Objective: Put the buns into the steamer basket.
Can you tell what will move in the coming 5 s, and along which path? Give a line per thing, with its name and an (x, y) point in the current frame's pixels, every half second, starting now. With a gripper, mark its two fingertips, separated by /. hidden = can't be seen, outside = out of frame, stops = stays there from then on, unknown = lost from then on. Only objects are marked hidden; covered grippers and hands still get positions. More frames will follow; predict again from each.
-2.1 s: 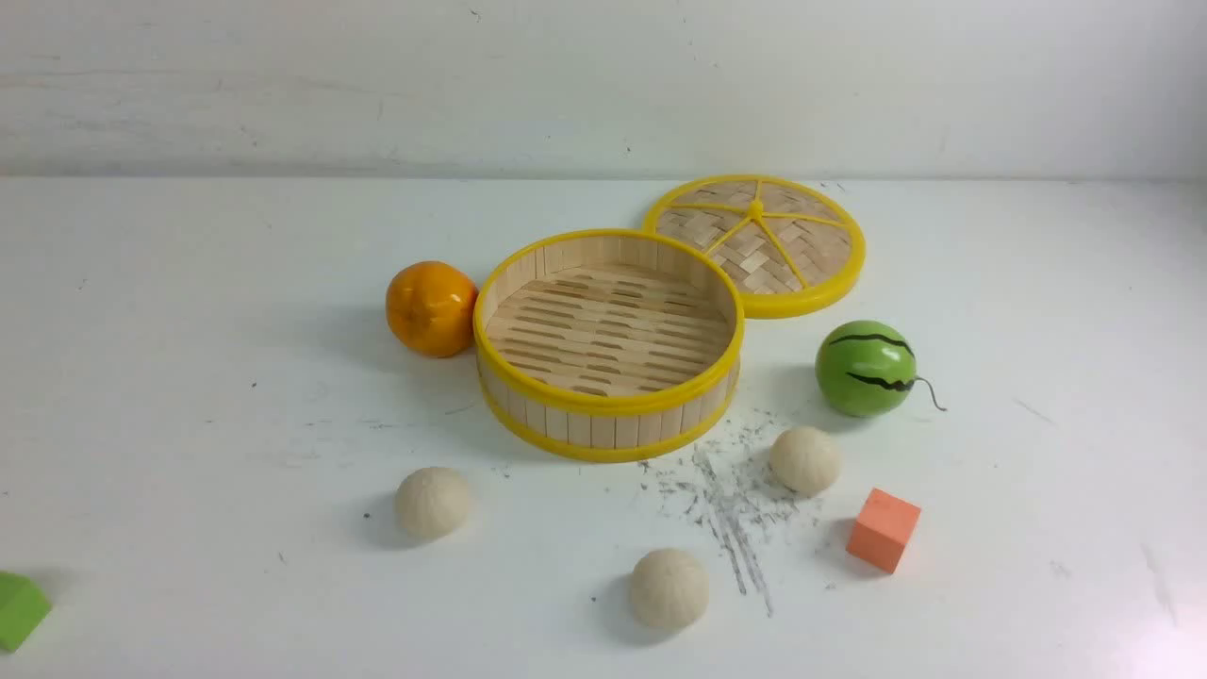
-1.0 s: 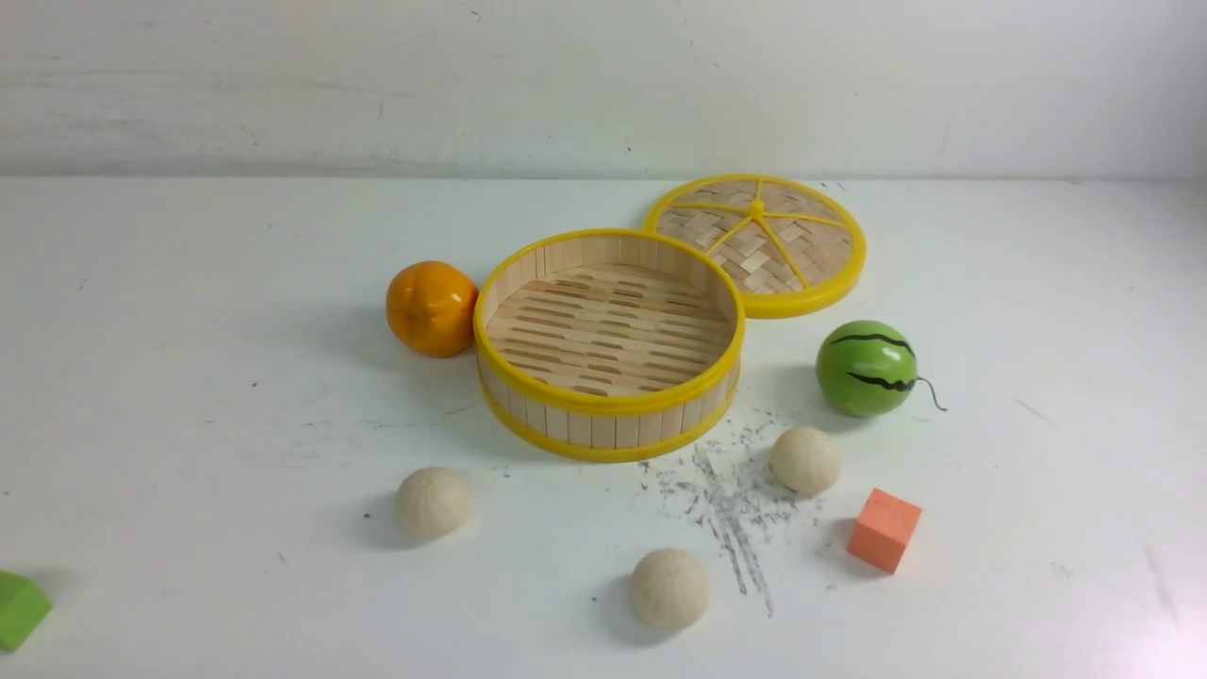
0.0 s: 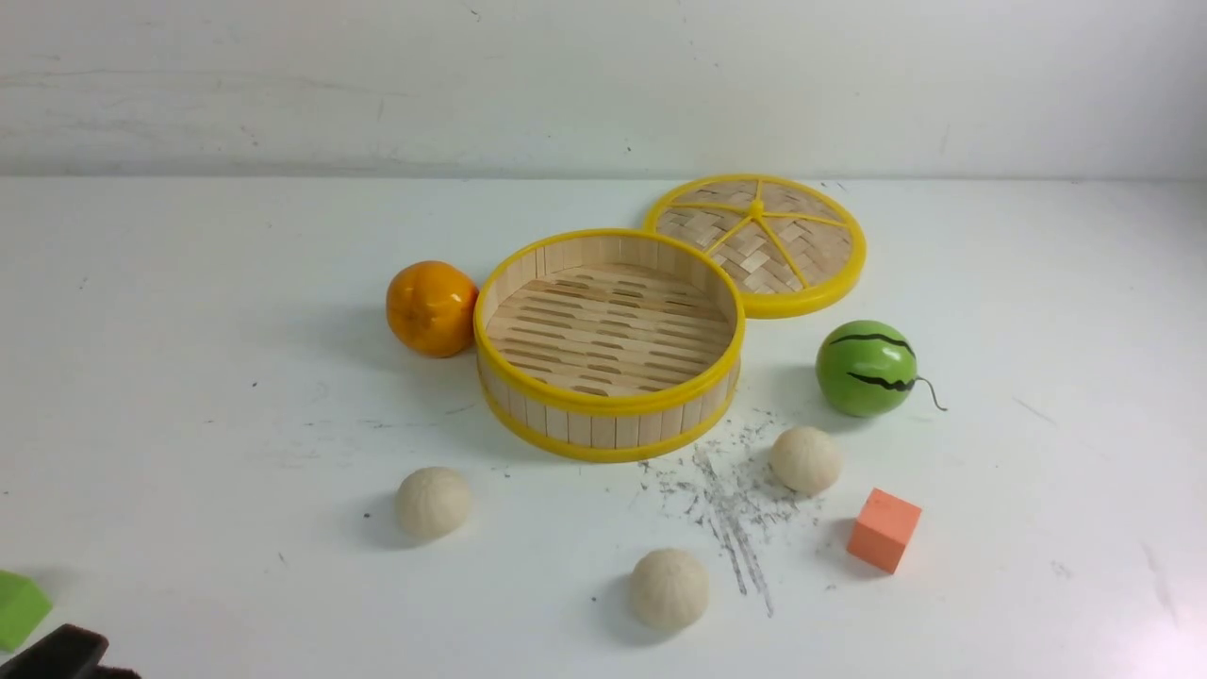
white bun: (432, 502) (432, 502) (432, 502) (432, 502) (440, 459) (482, 373) (541, 329) (539, 341) (539, 341) hidden hidden
white bun: (668, 588) (668, 588) (668, 588) (668, 588) (668, 588) (668, 588) (668, 588) (668, 588) (668, 588) (666, 588) (654, 548)
robot's left gripper: outside/(76, 649) outside (180, 437)/(180, 437) (351, 430)/(423, 445) (410, 491)/(447, 499) (499, 251)/(501, 251) (526, 330)/(561, 333) (468, 197)/(555, 199) (615, 432)/(696, 462) (641, 568)/(713, 599) (654, 548)/(658, 550)

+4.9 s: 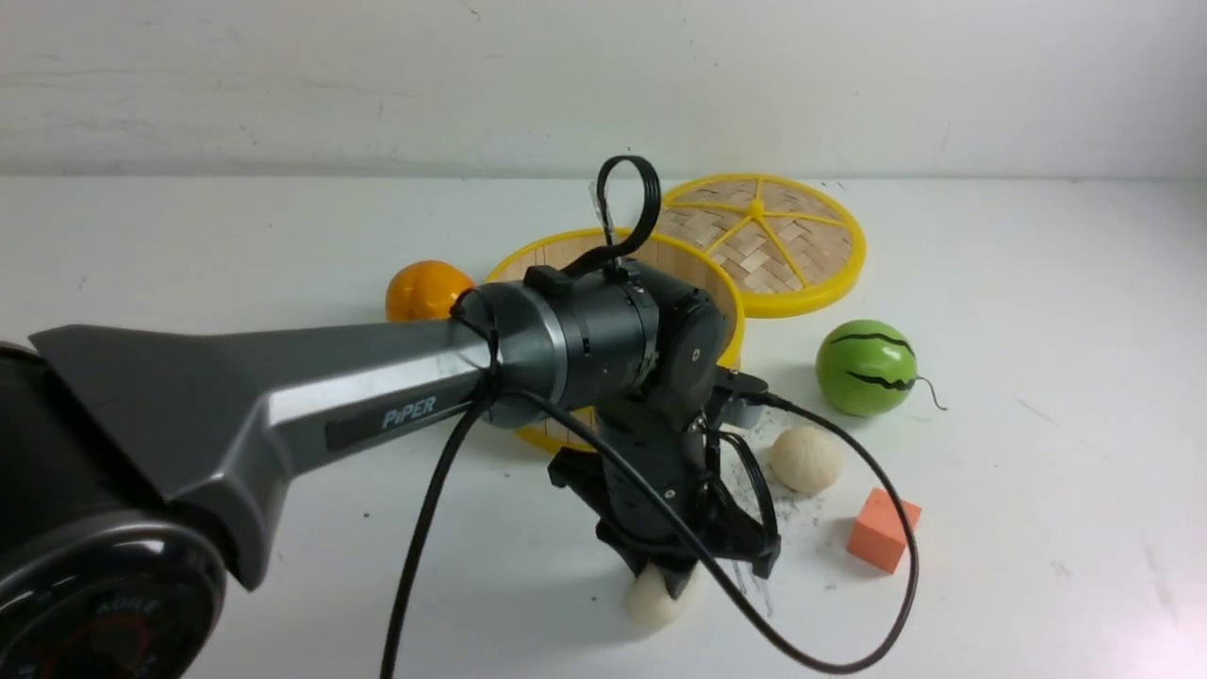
white bun: (662, 588) (620, 388) (609, 341) (613, 364) stops
robot's left gripper: (659, 582)/(684, 594) (656, 266)/(659, 267) (583, 347)/(643, 365) (515, 178)/(600, 193) (365, 53)/(396, 56) (161, 354)/(172, 357) (68, 574)/(79, 578) (132, 620)/(142, 624) (132, 611)/(146, 616) (121, 660)/(137, 667) (122, 668)/(141, 677)
robot's right gripper: outside outside outside outside outside outside outside outside (1190, 533)/(1190, 533) (890, 371)/(893, 369) (780, 413)/(805, 399)

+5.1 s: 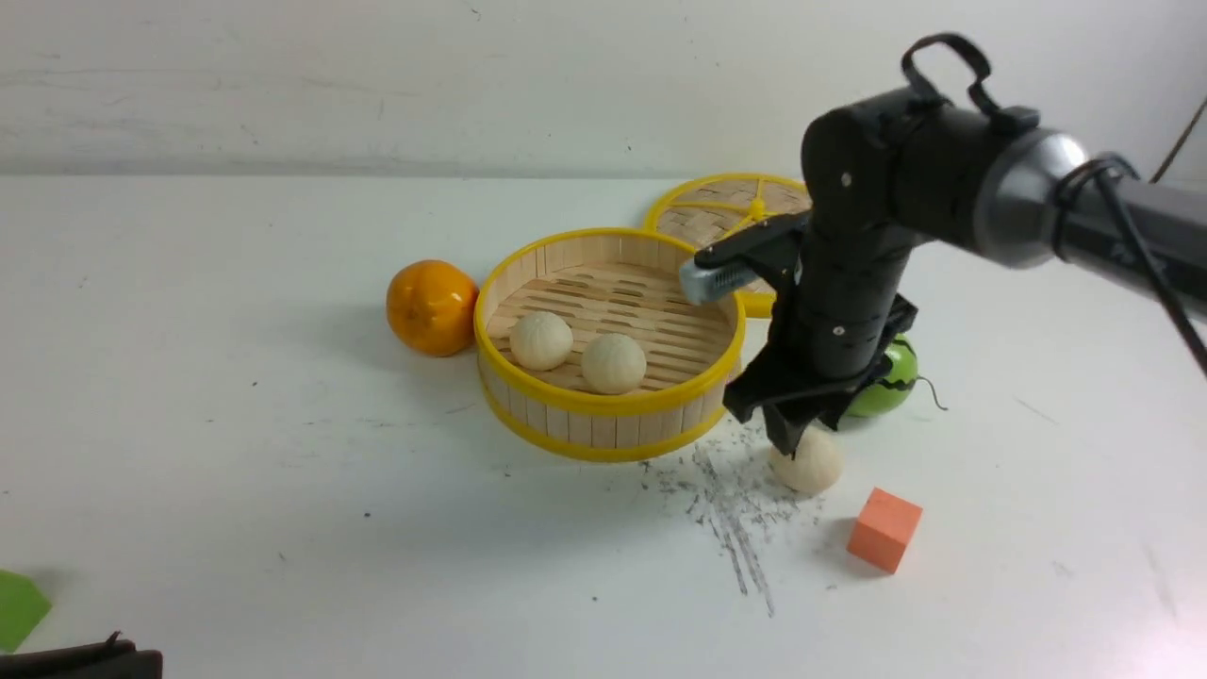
white bun: (805, 460) (805, 460) (703, 313) (683, 351) stops
green toy watermelon: (866, 368) (866, 368) (866, 354) (855, 343) stops
robot's left gripper: (121, 670)/(141, 677) outside outside (104, 674)/outside stops
robot's right gripper: (771, 443)/(813, 420) (775, 449)/(795, 440) (683, 285)/(688, 283) (653, 343)/(710, 327) (709, 178)/(730, 172) (988, 26)/(988, 26) (1140, 335)/(1142, 334) (1147, 495)/(1149, 493) outside outside outside

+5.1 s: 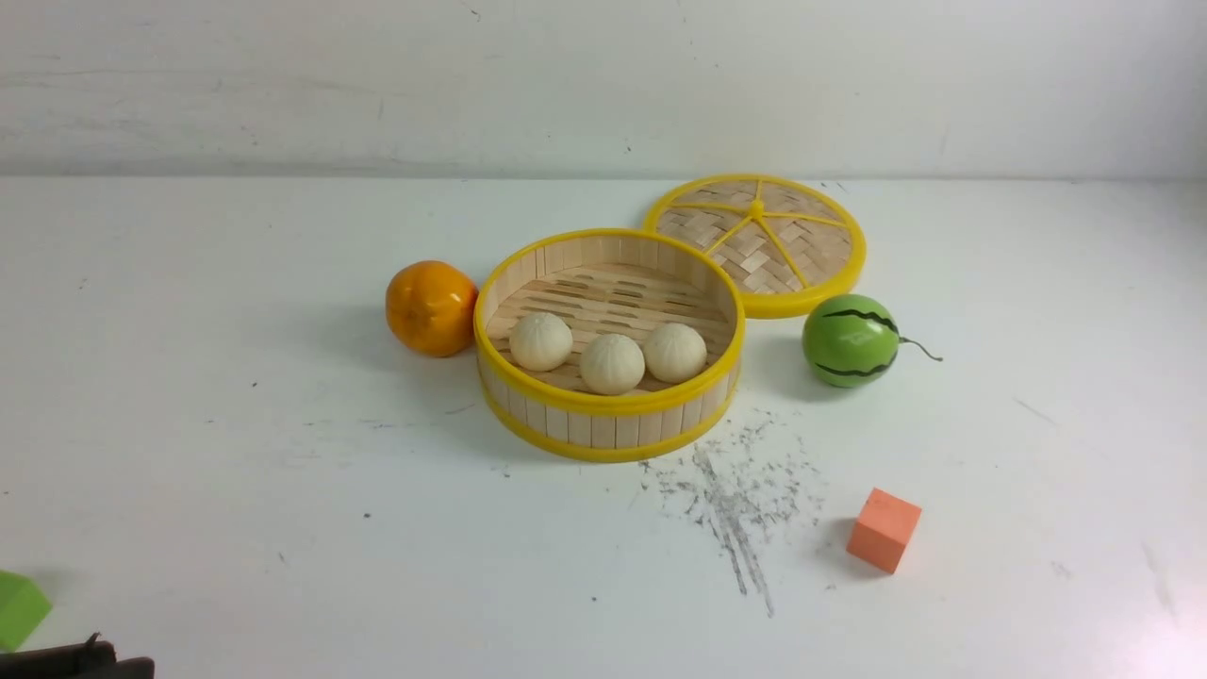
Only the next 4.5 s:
robot's left gripper: (96, 671)/outside (96, 671)/outside (112, 648)/(126, 654) outside outside stops

